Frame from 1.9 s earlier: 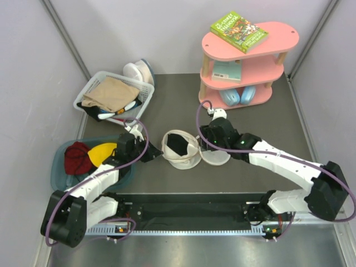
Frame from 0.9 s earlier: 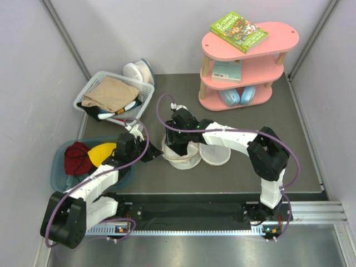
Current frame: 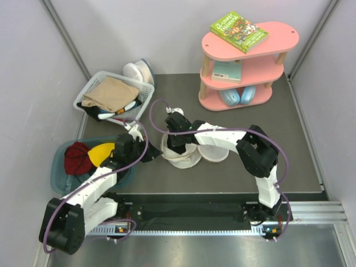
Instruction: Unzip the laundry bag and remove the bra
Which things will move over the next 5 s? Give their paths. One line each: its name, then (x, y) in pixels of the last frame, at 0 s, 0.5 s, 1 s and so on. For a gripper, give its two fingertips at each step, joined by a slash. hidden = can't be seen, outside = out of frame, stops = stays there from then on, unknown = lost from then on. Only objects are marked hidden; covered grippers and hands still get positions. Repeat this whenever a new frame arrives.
white mesh laundry bag: (194, 149) (193, 155) (191, 158) (196, 161) stops
black bra: (177, 144) (177, 145) (178, 142) (180, 145) (180, 135) (180, 137) (179, 139) (172, 134) (157, 123) (107, 112) (113, 158)
robot's left gripper: (162, 152)/(162, 152) (161, 153)/(161, 153) (162, 154)/(162, 154) (157, 156)/(165, 155) (154, 143)/(167, 142) (166, 138)/(175, 136) (174, 141)/(182, 139) (176, 139)/(176, 139) (154, 123)/(154, 123) (111, 114)/(111, 114) (109, 146)/(109, 146)
robot's right gripper: (174, 143)/(174, 143) (178, 144)/(178, 144) (178, 132)/(178, 132) (177, 133)/(177, 133) (178, 120)/(178, 120) (177, 122)/(177, 122) (175, 124)/(175, 124) (173, 126)/(173, 126) (181, 121)/(195, 119) (199, 115)/(213, 114) (195, 117)/(208, 115)

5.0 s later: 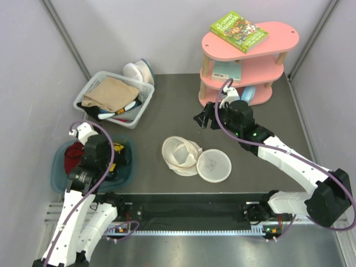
white mesh laundry bag: (196, 160) (196, 160) (196, 160) (196, 160) (196, 160) (197, 162) (197, 162) (197, 162) (198, 162) (201, 159) (210, 142)
black bra: (113, 159) (113, 162) (113, 167) stops
robot's left gripper: (109, 146)/(109, 146) (105, 158)/(121, 145) (98, 149)/(116, 136) (123, 129)/(141, 123) (156, 149)/(172, 145) (165, 155)/(171, 153) (168, 156)/(168, 156) (168, 155)/(168, 155) (168, 155)/(168, 155) (167, 151)/(167, 151) (174, 145)/(174, 145)
robot's right gripper: (195, 117)/(208, 115) (194, 117)/(207, 115) (193, 119)/(206, 116) (179, 142)/(189, 139) (179, 157)/(189, 154) (179, 163)/(189, 159) (199, 152)/(212, 150) (223, 167)/(235, 168) (228, 172)/(236, 173) (239, 162)/(239, 162) (251, 137)/(251, 137)

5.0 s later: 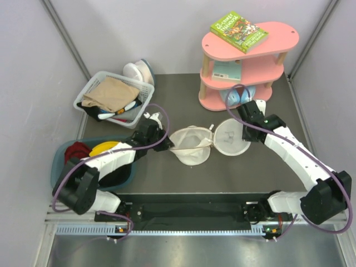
white mesh laundry bag: (210, 142) (208, 142) (200, 145) (197, 147) stops
robot's left gripper: (173, 145)/(173, 145) (181, 145)/(182, 145) (181, 149)/(181, 149) (181, 150)/(181, 150) (181, 151)/(181, 151) (181, 151)/(181, 151) (182, 151)/(182, 151) (170, 151)/(182, 148) (148, 147)/(165, 142) (128, 140)/(146, 133) (119, 134)/(138, 128)
robot's right gripper: (251, 137)/(251, 137) (240, 132)/(240, 132) (219, 132)/(219, 132) (201, 137)/(201, 137) (191, 142)/(201, 142) (200, 142)/(208, 142) (186, 152)/(194, 152) (184, 154)/(192, 153) (181, 150)/(192, 148) (212, 131)/(228, 130) (239, 124)/(258, 125)

